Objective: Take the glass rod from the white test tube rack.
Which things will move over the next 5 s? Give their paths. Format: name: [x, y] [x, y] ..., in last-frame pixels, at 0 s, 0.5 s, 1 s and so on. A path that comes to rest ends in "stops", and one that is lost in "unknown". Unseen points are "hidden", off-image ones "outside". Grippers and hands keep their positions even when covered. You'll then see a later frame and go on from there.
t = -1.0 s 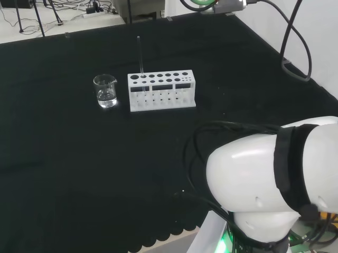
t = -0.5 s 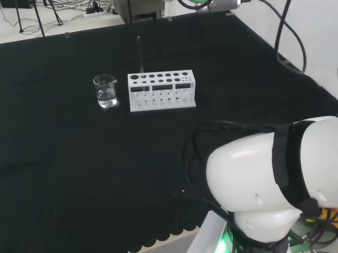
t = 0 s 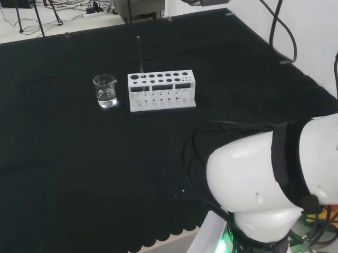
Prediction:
robot's hand: outside outside outside outside [138, 5] [138, 15] [138, 23] [137, 31] [138, 37] [148, 43] [149, 46]

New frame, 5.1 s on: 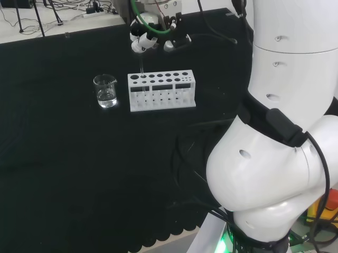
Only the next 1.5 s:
robot's hand: [148, 47] [142, 49] [150, 50] [148, 45]

